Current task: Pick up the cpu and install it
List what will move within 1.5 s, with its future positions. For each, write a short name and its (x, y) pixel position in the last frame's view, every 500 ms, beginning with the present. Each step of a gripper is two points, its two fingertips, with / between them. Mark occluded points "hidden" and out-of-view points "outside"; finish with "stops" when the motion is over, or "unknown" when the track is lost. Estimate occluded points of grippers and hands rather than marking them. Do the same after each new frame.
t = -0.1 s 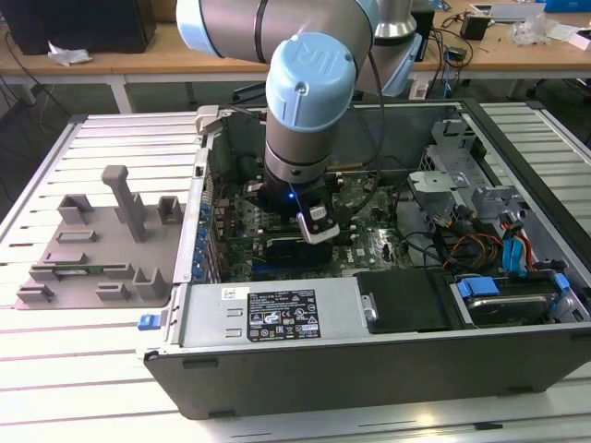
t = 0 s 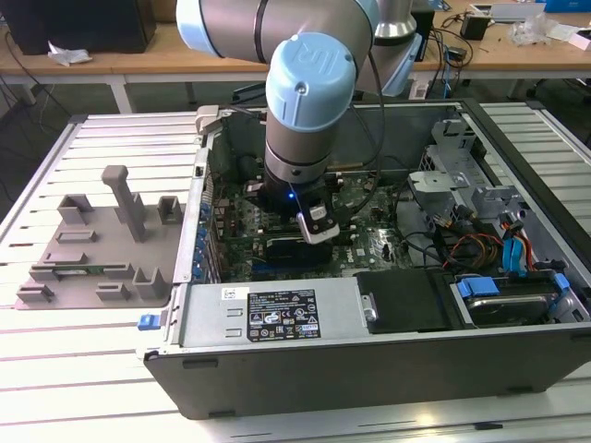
gripper: (286, 218)/(286, 218) (286, 206)/(285, 206) (289, 206)/(289, 206) (303, 203)/(302, 203)

